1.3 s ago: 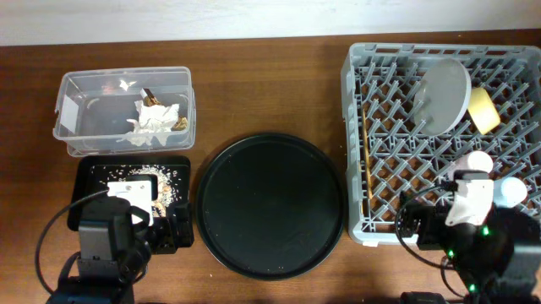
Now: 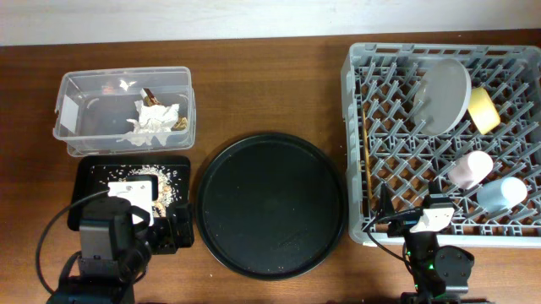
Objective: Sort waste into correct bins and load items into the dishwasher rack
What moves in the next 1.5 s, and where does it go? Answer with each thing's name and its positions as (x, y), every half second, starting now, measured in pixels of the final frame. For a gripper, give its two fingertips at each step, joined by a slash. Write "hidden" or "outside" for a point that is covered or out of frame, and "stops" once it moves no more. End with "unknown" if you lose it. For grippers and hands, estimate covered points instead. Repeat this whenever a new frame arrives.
robot's left gripper: (143, 209)/(190, 207) (147, 189)/(193, 191) (151, 194)/(194, 194) (151, 194)/(194, 194)

